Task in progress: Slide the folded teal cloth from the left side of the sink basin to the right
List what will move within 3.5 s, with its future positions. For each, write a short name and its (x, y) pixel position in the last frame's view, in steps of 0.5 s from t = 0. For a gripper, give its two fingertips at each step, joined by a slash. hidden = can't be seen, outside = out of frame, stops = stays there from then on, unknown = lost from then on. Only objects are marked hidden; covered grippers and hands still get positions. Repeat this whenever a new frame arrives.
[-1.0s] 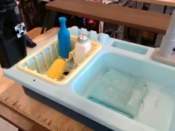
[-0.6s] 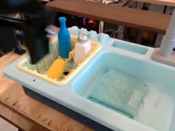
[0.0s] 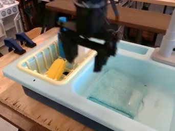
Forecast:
folded teal cloth: (118, 93) (118, 93) (118, 93) (119, 93) (121, 95) (143, 107) (144, 107) (143, 105)
black robot gripper: (70, 62)/(97, 71) (86, 72)/(111, 81) (92, 83)/(115, 92) (98, 91)/(119, 100) (103, 94)/(124, 101) (127, 110)/(154, 119) (129, 110)/(157, 118) (115, 72)/(149, 78)

